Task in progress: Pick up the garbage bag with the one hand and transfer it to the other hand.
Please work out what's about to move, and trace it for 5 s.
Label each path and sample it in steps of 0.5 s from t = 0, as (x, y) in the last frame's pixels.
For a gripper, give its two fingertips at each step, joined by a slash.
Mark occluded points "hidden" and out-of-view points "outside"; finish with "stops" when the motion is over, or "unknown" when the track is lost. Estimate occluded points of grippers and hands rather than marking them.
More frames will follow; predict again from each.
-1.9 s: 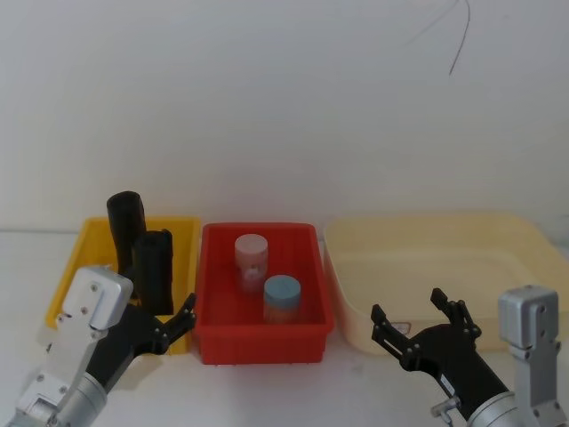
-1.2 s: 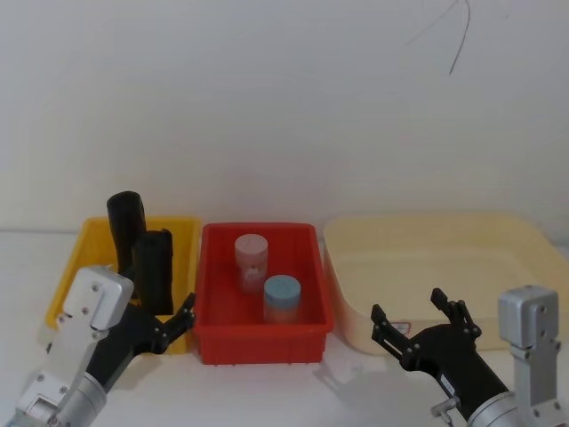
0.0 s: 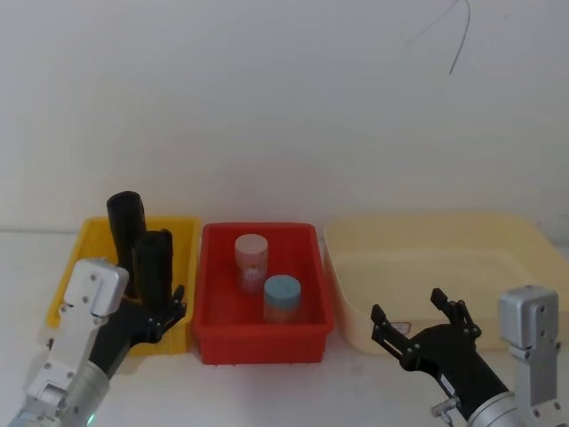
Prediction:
black garbage bag roll: (154, 272) (154, 272) (155, 273) (165, 268) (179, 240) (213, 221) (280, 224) (337, 237) (363, 242) (370, 244) (371, 244)
robot's left gripper: (125, 266)/(182, 289) (129, 257)/(185, 277) (142, 252)/(190, 269) (156, 253)/(183, 264) (160, 215)/(185, 227) (213, 181)/(238, 197) (285, 187)/(309, 205) (347, 202)/(370, 219) (367, 205)/(390, 222) (373, 206)/(396, 223) (375, 207)/(398, 223)
robot's right gripper: (373, 314)/(430, 297) (373, 314)/(430, 297) (373, 314)/(430, 297) (373, 314)/(430, 297) (373, 314)/(430, 297) (373, 314)/(430, 297) (373, 314)/(430, 297) (373, 314)/(430, 297) (373, 314)/(430, 296) (360, 305)/(417, 287) (343, 294)/(400, 276)

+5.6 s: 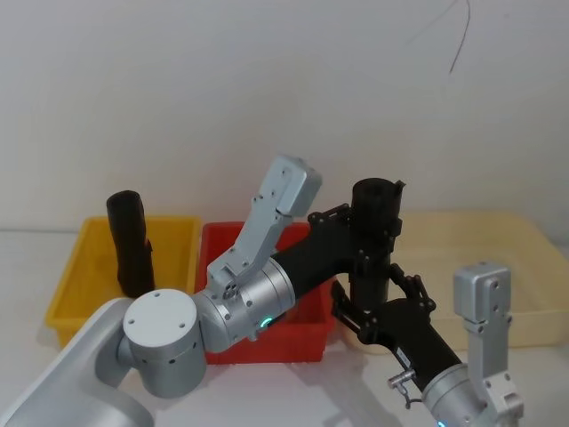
black garbage bag roll: (373, 245) (373, 245) (373, 245) (382, 241) (390, 237) (415, 244) (451, 257) (470, 268) (465, 275) stops
robot's left gripper: (376, 206)/(398, 223) (376, 206)/(398, 223) (376, 206)/(398, 223) (375, 205)/(400, 224) (364, 198)/(411, 232) (363, 197)/(412, 234) (363, 197)/(412, 234) (346, 195)/(396, 229) (289, 190)/(343, 221) (212, 187)/(272, 213) (124, 186)/(192, 205)
robot's right gripper: (333, 289)/(388, 272) (333, 279)/(385, 263) (343, 268)/(374, 259) (347, 262)/(378, 255) (353, 259)/(384, 252) (392, 246)/(423, 242) (453, 222)/(487, 223) (463, 210)/(515, 213) (422, 180)/(475, 178) (345, 197)/(398, 188) (292, 249)/(344, 235)

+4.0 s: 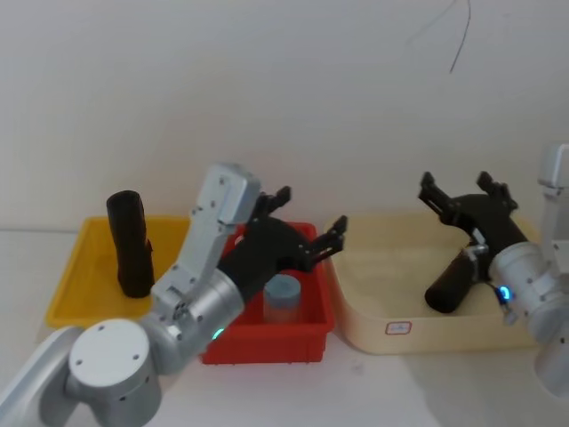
toothpick jar with blue lid: (282, 301) (282, 301) (282, 301) (282, 301) (282, 301) (282, 301) (282, 301) (283, 289) (285, 278) (301, 246) (341, 201)
robot's left gripper: (289, 190)/(343, 221) (212, 187)/(272, 213) (124, 186)/(192, 205) (29, 187)/(107, 201) outside/(40, 199) outside/(19, 199) outside/(13, 199) stops
robot's right gripper: (422, 180)/(475, 178) (345, 197)/(398, 188) (292, 249)/(344, 235) (276, 275)/(326, 259) (282, 286)/(330, 269) (278, 294)/(323, 275) (264, 296)/(309, 277) (263, 296)/(301, 280) (267, 289)/(296, 277) (275, 229)/(305, 219) (332, 182)/(364, 174)

